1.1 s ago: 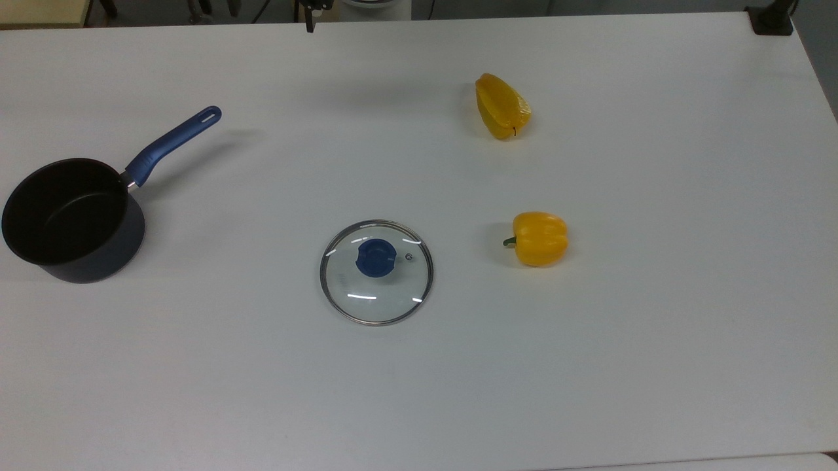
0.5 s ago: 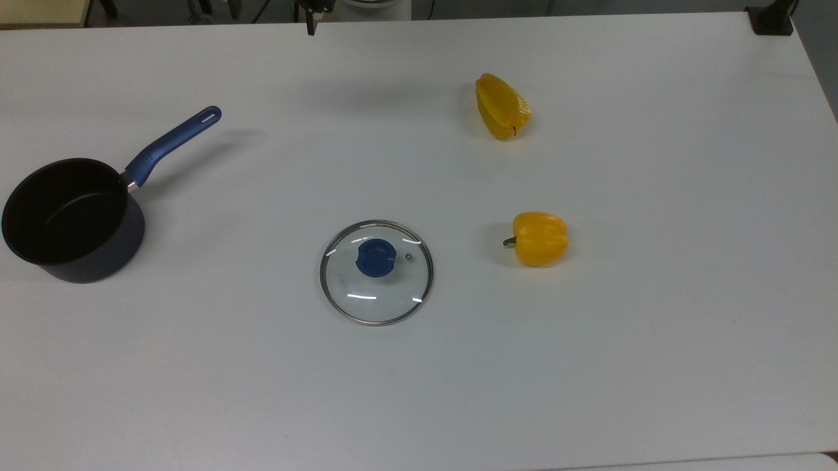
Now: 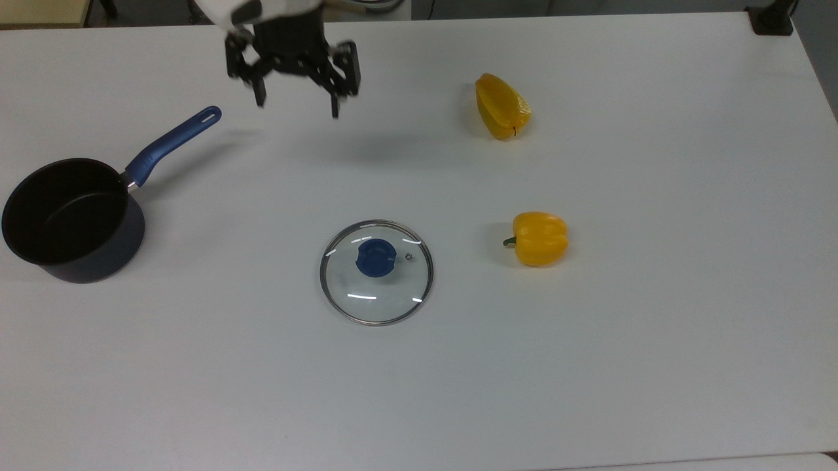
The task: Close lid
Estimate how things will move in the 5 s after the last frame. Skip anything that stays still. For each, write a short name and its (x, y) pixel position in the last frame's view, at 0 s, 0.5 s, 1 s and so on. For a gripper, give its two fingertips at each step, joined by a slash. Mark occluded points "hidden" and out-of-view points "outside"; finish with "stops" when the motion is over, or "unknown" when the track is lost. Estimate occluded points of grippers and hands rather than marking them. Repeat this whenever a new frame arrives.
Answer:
glass lid with blue knob: (376, 271) (376, 271) (376, 271) (376, 271) (376, 271) (375, 271) (372, 273) (287, 244) (168, 210) (63, 184) (61, 205)
gripper: (266, 108)/(333, 117) (317, 194)/(380, 200) (340, 242)/(400, 247) (350, 253)/(405, 256) (351, 257)/(403, 260) (353, 261)/(398, 264) (354, 263)/(392, 265) (288, 220)/(329, 228) (132, 182)/(170, 199) (31, 156)/(64, 177) (29, 182)/(61, 200)

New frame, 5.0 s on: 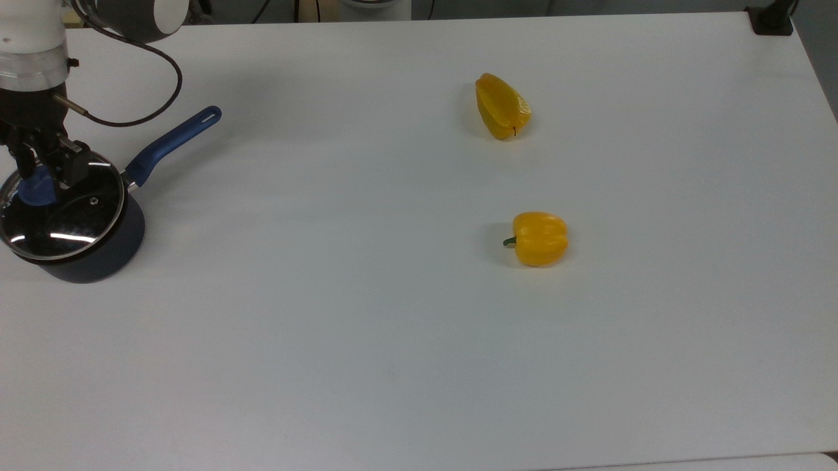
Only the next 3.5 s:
gripper: (29, 182)/(61, 201) (26, 181)/(58, 198) (29, 183)/(62, 200) (32, 187)/(64, 204) (34, 188)/(66, 204) (32, 191)/(65, 208) (22, 180)/(74, 206) (46, 151)/(106, 175)

